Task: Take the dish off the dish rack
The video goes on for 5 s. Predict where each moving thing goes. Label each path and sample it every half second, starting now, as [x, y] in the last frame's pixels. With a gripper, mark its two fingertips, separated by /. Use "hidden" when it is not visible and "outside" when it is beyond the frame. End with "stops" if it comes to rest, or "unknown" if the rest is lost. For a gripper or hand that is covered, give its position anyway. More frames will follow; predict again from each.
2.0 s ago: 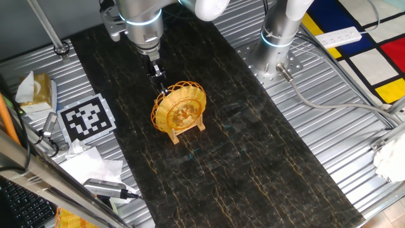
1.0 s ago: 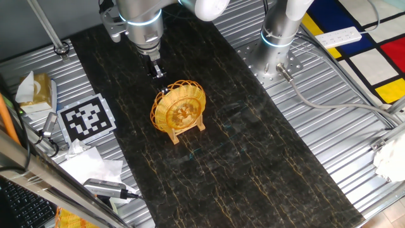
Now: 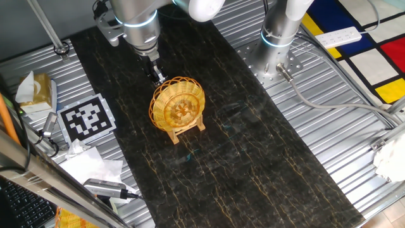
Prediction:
gripper: [157, 84]/[156, 83] [156, 84]/[156, 84] [156, 84]/[156, 84] [156, 84]/[156, 84] [156, 84]/[156, 84] [156, 84]/[156, 84] [156, 84]/[156, 84] [156, 84]/[156, 84] [157, 83]/[157, 83] [156, 81]/[156, 81] [154, 75]/[154, 75]

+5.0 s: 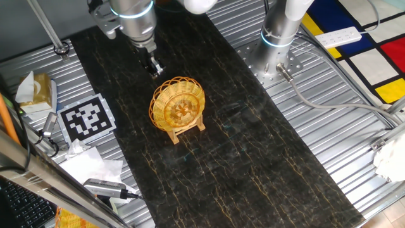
gripper: [154, 76]/[154, 76] [154, 71]/[154, 71] [153, 69]/[153, 69] [153, 67]/[153, 67] [154, 66]/[154, 66] [154, 67]/[153, 66] [155, 67]/[154, 65] [156, 70]/[154, 68] [159, 76]/[157, 72] [161, 81]/[159, 77] [163, 83]/[161, 81]

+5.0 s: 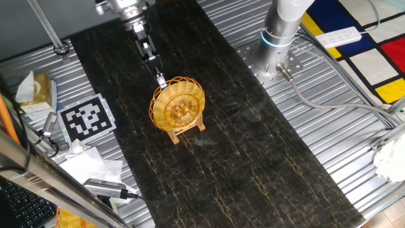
yellow wicker dish: [178, 105] [178, 105] [178, 105] [178, 105] [178, 105] [178, 105] [178, 105] [178, 105] [178, 104] [177, 100] [176, 96]
wooden dish rack: [180, 117] [180, 117] [180, 117] [180, 117] [180, 117] [180, 117] [180, 117] [180, 117] [179, 116] [177, 112] [175, 107]
gripper: [163, 84]/[161, 81] [167, 87]/[164, 85] [170, 89]/[167, 86] [169, 89]/[168, 87] [170, 89]/[168, 87] [169, 89]/[168, 87] [169, 89]/[168, 87] [169, 89]/[168, 87] [167, 84]/[167, 84] [167, 82]/[167, 82] [167, 78]/[167, 78]

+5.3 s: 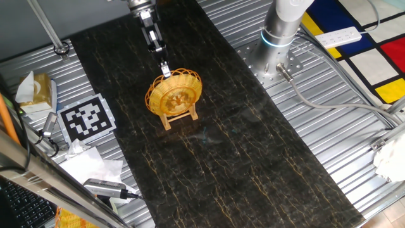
yellow wicker dish: [175, 93] [174, 92] [174, 89] [173, 85] [172, 83] [169, 74] [169, 71] [171, 70] [171, 65] [170, 58] [163, 53]
gripper: [168, 74]/[168, 74] [168, 73]/[168, 73] [167, 68]/[167, 68] [166, 64]/[166, 64] [166, 62]/[166, 62] [166, 58]/[166, 58] [166, 54]/[166, 54] [169, 52]/[169, 52] [172, 50]/[172, 50] [173, 45]/[173, 45] [169, 41]/[168, 41]

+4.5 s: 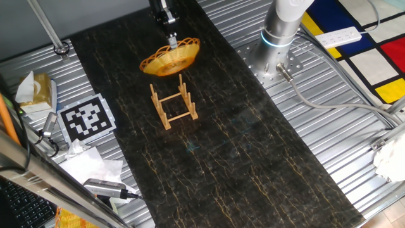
yellow wicker dish: [170, 58] [163, 53] [156, 49] [148, 48] [139, 51] [135, 56] [136, 58] [137, 59] [142, 66] [144, 68] [144, 68]
gripper: [173, 45]/[173, 45] [169, 41]/[168, 41] [163, 39]/[162, 39] [155, 42]/[155, 41] [146, 46]/[146, 46] [143, 52]/[143, 52] [145, 54]/[144, 54] [146, 53]/[146, 53] [147, 55]/[144, 52] [150, 54]/[140, 46] [151, 55]/[142, 46]

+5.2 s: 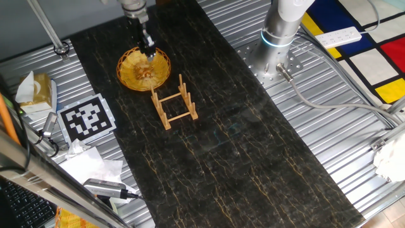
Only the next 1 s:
gripper: [150, 60]/[143, 52] [154, 63]/[153, 61] [160, 71]/[160, 71]

